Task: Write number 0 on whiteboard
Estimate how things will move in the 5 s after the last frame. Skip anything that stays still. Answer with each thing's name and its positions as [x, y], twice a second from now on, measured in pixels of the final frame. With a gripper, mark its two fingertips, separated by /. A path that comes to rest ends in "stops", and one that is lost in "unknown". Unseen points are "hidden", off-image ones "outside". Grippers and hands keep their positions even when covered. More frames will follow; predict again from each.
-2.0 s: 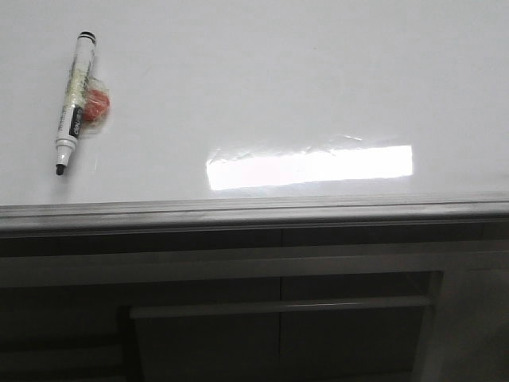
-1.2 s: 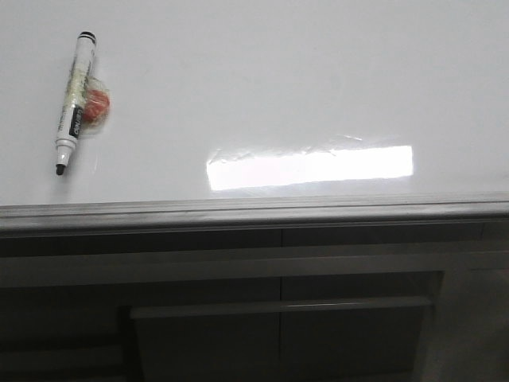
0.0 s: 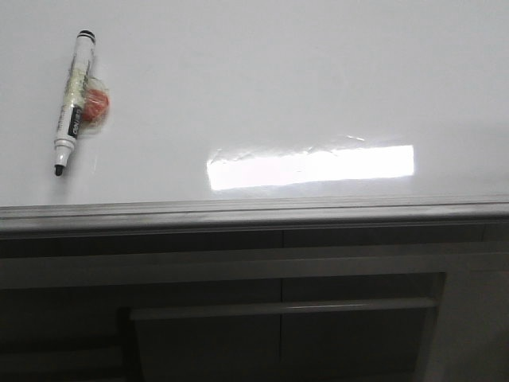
white marker with taped red magnet: [76, 102] [76, 102] [76, 102] [76, 102] [77, 103] [97, 82] [97, 0] [13, 0] [2, 0] [7, 0] [10, 0]
left gripper: outside outside outside [79, 123]/[32, 135] [94, 146]/[53, 156] [95, 141]/[68, 136] [81, 55]/[62, 55] [6, 20]/[0, 40] outside [5, 29]/[0, 28] [5, 29]/[0, 28]

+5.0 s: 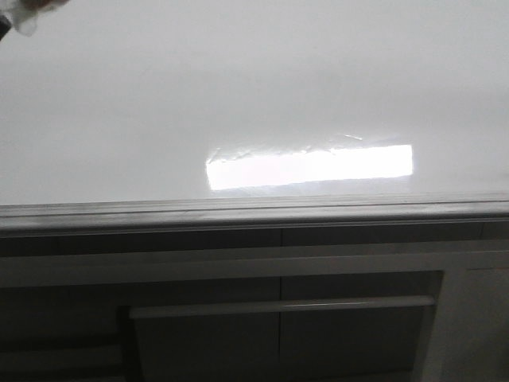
white marker with taped red magnet: [10, 0] [8, 0] hidden [293, 0] [364, 20] [282, 0] [289, 13] [288, 43] [282, 56] [277, 68] [286, 91]
left gripper: [5, 29]/[0, 28] [0, 36]/[0, 36] [13, 11]/[0, 6] outside outside outside outside outside outside outside outside
right gripper: outside outside outside outside [365, 33]/[378, 22] [275, 11]/[290, 2] [277, 21]/[293, 16] [275, 51]/[293, 45] [270, 65]/[288, 58] [265, 78]/[283, 70] [273, 102]/[293, 93]

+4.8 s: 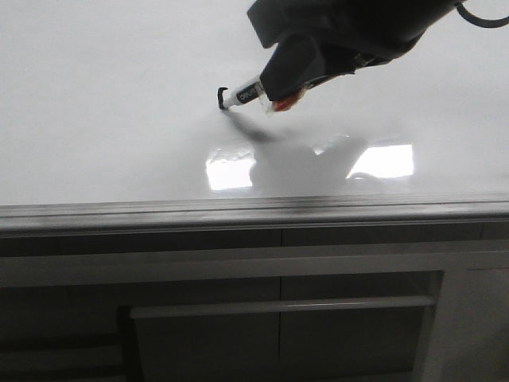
white marker with taped red magnet: [282, 81] [292, 105] [348, 95] [352, 69] [309, 62] [272, 73] [289, 110] hidden hidden hidden [8, 4]
right gripper: [269, 91]/[288, 83] [280, 119]/[300, 107] [339, 107]/[356, 95] [342, 80]/[359, 69] [297, 76]/[315, 62] [257, 89]/[276, 72] [275, 124]/[292, 105] outside outside outside [52, 37]/[28, 8]

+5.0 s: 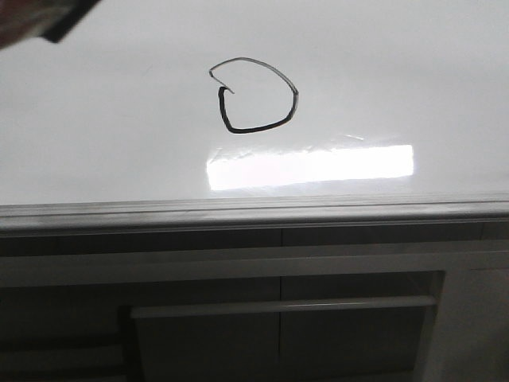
white marker with taped red magnet: [8, 4] hidden hidden hidden hidden hidden hidden hidden hidden hidden [106, 18]

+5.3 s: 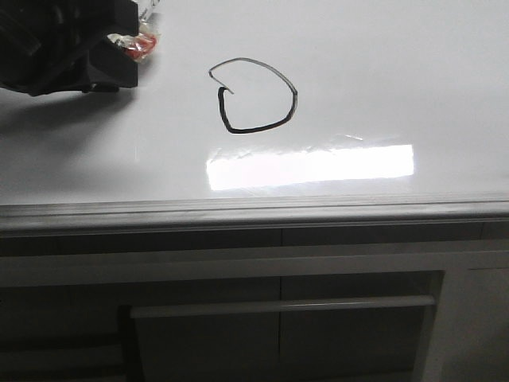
white marker with taped red magnet: [125, 33] [123, 30] [122, 26] [120, 53] [120, 60] stops
left gripper: [134, 76]/[116, 84] [135, 70]/[117, 79] [137, 63]/[118, 73] [150, 52]/[108, 70] [134, 67]/[77, 89] outside outside outside outside outside outside

